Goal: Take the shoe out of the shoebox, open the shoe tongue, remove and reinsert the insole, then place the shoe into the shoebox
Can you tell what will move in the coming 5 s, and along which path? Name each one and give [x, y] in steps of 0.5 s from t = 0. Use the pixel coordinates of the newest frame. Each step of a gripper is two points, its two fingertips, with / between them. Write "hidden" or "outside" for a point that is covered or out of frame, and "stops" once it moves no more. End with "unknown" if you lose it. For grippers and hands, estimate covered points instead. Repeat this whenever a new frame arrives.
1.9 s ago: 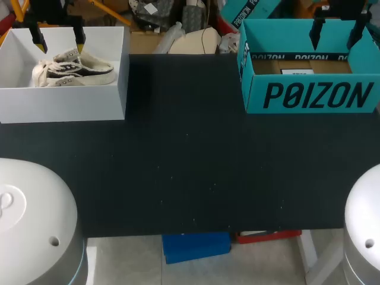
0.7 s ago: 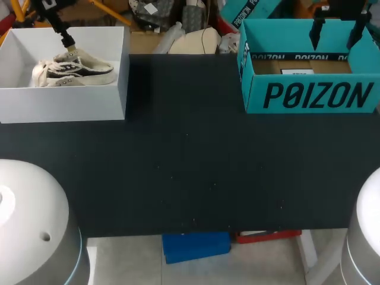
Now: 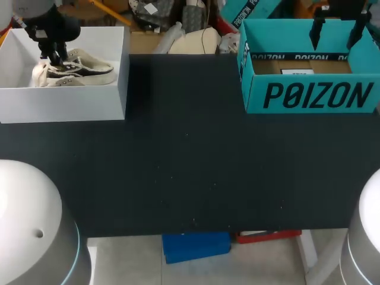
black and white canvas shoe: [71, 93] [71, 93] [71, 93] [71, 93] [71, 92] [65, 83] [98, 94] [131, 105] [163, 116] [176, 138] [182, 149]
robot's left gripper: [66, 59]/[63, 67] [67, 69]/[66, 78] [63, 82]/[63, 92] [70, 88]/[69, 97] [73, 93]/[73, 94] [74, 79]/[74, 80] [71, 46]/[71, 46] [122, 53]/[122, 54] [169, 103]/[169, 104] [185, 129]/[185, 130] [186, 141]/[186, 142]

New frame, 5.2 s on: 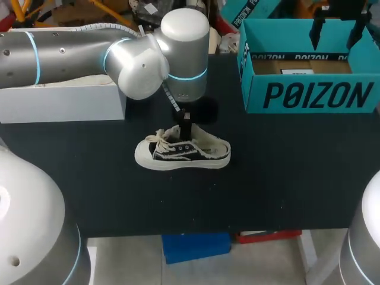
robot's left gripper: [188, 141]/[187, 142] [200, 128]/[197, 141] [166, 104]/[158, 127] [142, 106]/[133, 131] stops
robot's right gripper: [315, 48]/[345, 48] [315, 48]/[345, 48] [315, 48]/[345, 48] [315, 48]/[345, 48] [315, 48]/[345, 48] [313, 48]/[343, 48] [258, 56]/[284, 49] [256, 55]/[281, 48] [230, 93]/[248, 75] [224, 106]/[237, 85] [222, 133]/[232, 107]

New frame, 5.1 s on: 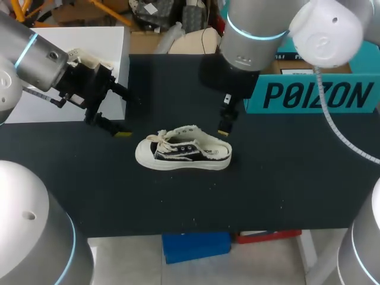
robot's left gripper: [140, 108]/[132, 133] [140, 108]/[132, 133] [140, 108]/[132, 133] [140, 108]/[132, 133] [140, 108]/[132, 133] [140, 108]/[132, 133] [140, 108]/[132, 133] [140, 108]/[132, 133] [140, 108]/[132, 133] [149, 116]/[144, 138] [154, 121]/[153, 140]
robot's right gripper: [222, 133]/[233, 107] [221, 142]/[223, 116] [226, 142]/[226, 117] [231, 149]/[234, 123] [233, 153]/[235, 128] [227, 156]/[228, 132] [219, 163]/[222, 140] [214, 166]/[216, 144] [212, 166]/[214, 147] stops

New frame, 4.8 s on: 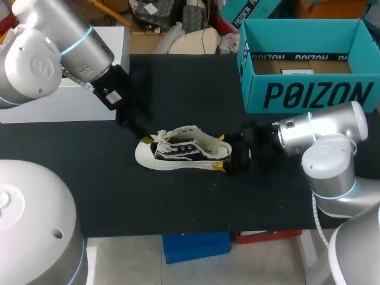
robot's left gripper: [153, 123]/[152, 142] [155, 115]/[160, 132] [152, 120]/[170, 131] [148, 125]/[176, 127] [163, 126]/[194, 126] [175, 130]/[205, 137] [174, 136]/[201, 146] [172, 138]/[191, 149] [183, 141]/[184, 142] [178, 135]/[179, 136] [159, 137]/[159, 137]

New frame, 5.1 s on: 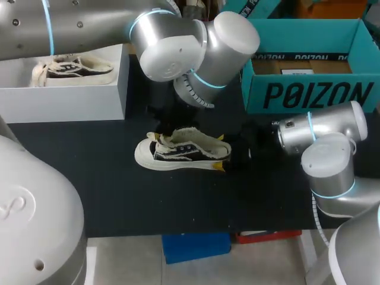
robot's left gripper: [155, 137]/[156, 137] [142, 139]/[150, 141] [120, 139]/[149, 144] [119, 141]/[148, 147] [145, 130]/[170, 140] [177, 132]/[180, 134] [180, 134]/[180, 134] [180, 135]/[180, 135] [189, 135]/[189, 135] [196, 142]/[196, 142] [195, 153]/[195, 153]

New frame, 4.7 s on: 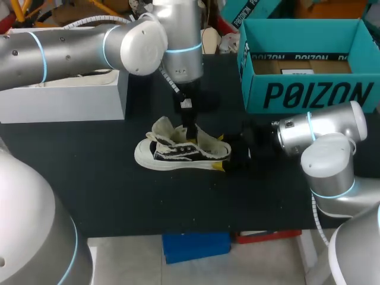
robot's left gripper: [195, 146]/[195, 146] [194, 157]/[194, 157] [197, 163]/[197, 163] [197, 165]/[197, 165] [196, 162]/[195, 165] [190, 158]/[190, 164] [189, 158]/[188, 166] [189, 155]/[190, 165] [190, 153]/[191, 160] [191, 157]/[191, 158] [188, 153]/[188, 154]

